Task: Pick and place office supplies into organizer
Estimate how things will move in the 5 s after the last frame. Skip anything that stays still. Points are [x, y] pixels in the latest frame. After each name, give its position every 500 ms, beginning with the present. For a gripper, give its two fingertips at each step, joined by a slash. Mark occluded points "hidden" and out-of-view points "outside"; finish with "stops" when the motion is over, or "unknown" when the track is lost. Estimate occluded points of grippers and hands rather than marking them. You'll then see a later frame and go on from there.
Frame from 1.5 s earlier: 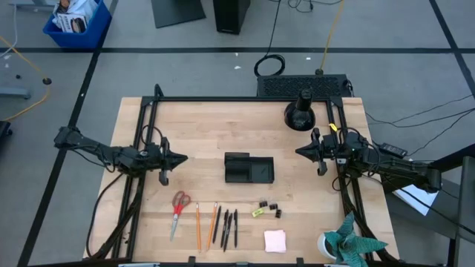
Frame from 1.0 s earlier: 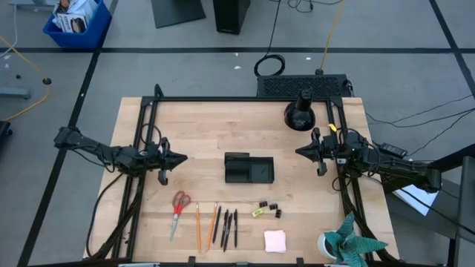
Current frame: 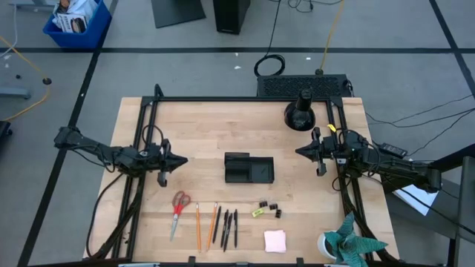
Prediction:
robot's left gripper: [188, 160]/[188, 161] [195, 163]/[195, 165] [189, 189]/[190, 190] [188, 207]/[189, 207] [197, 210]/[199, 211] [197, 210]/[206, 214] [194, 213]/[202, 217] [193, 210]/[201, 216] [197, 213]/[200, 216] [203, 214]/[204, 215] [218, 205]/[218, 206]

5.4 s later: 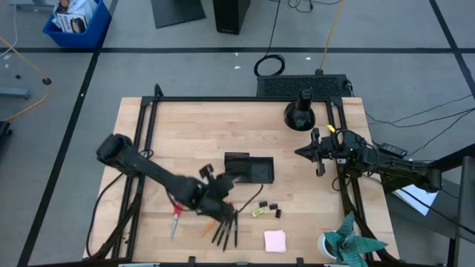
orange pencil: hidden [244, 163] [249, 154] [244, 152] stops
robot's left gripper: [231, 182]/[231, 182] [260, 162]/[260, 163] [255, 145]/[255, 146] [251, 147]/[251, 147] [254, 152]/[254, 152] [254, 151]/[254, 152] [251, 150]/[251, 152] [250, 152]/[250, 154] [250, 153]/[250, 155] [249, 147]/[250, 155] [231, 146]/[234, 154]

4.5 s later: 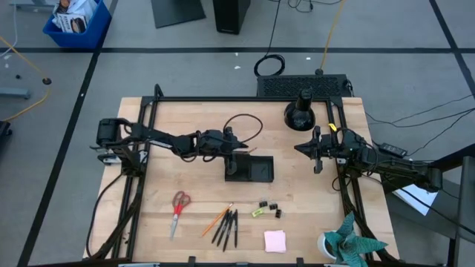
orange pencil: [217, 220] [217, 220] [217, 220] [216, 218] [213, 215] [210, 213] [208, 211] [207, 209] [206, 209] [207, 209] hidden
robot's left gripper: [249, 147]/[250, 155] [231, 146]/[234, 154] [216, 193]/[220, 201] [215, 216]/[218, 224] [209, 213]/[213, 221] [201, 206]/[203, 214] [210, 197]/[213, 205] [218, 191]/[222, 198] [218, 195]/[222, 202] [220, 200]/[221, 202] [226, 199]/[227, 199]

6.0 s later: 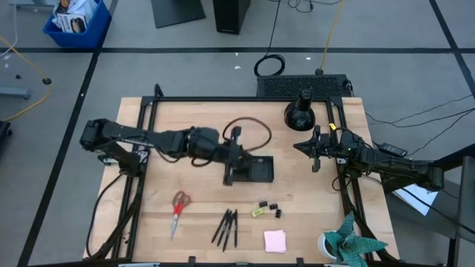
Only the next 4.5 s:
robot's left gripper: [259, 159]/[259, 160] [252, 146]/[252, 147] [249, 148]/[249, 149] [249, 149]/[249, 151] [251, 146]/[251, 152] [237, 145]/[239, 152] [227, 183]/[230, 190] [223, 207]/[226, 214] [222, 211]/[225, 218] [223, 214]/[225, 221]

